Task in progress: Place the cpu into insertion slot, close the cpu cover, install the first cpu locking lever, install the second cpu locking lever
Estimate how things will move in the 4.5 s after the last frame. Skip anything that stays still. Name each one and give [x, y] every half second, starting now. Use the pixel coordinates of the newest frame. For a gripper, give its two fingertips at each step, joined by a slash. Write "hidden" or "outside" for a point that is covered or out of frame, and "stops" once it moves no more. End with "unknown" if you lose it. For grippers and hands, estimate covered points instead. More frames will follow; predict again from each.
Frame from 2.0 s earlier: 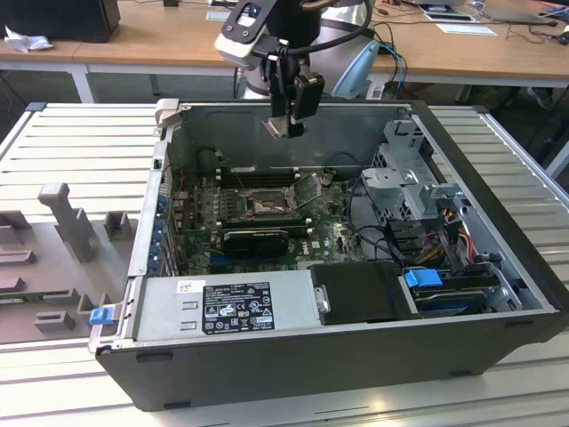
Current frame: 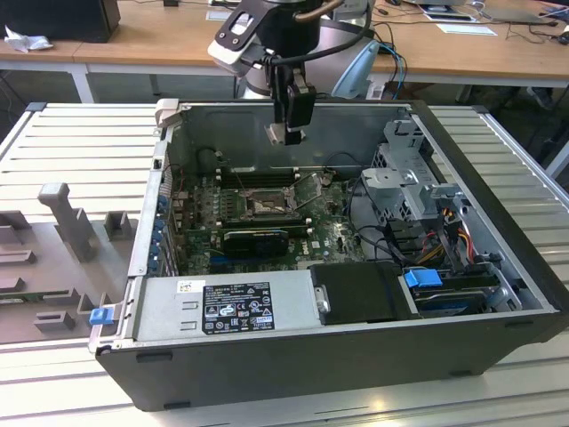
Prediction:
silver cpu chip: [285, 133] [285, 136] [285, 139] [285, 141] [285, 143] [285, 145] [285, 147] [284, 149] [284, 151] [284, 154]
gripper: [291, 144]/[283, 126] [291, 146]/[282, 128] [291, 147]/[282, 129] [290, 152]/[283, 134] [289, 154]/[283, 135] [289, 155]/[283, 137] [289, 157]/[283, 138] [289, 159]/[282, 140] [288, 161]/[283, 143] [288, 164]/[283, 146]

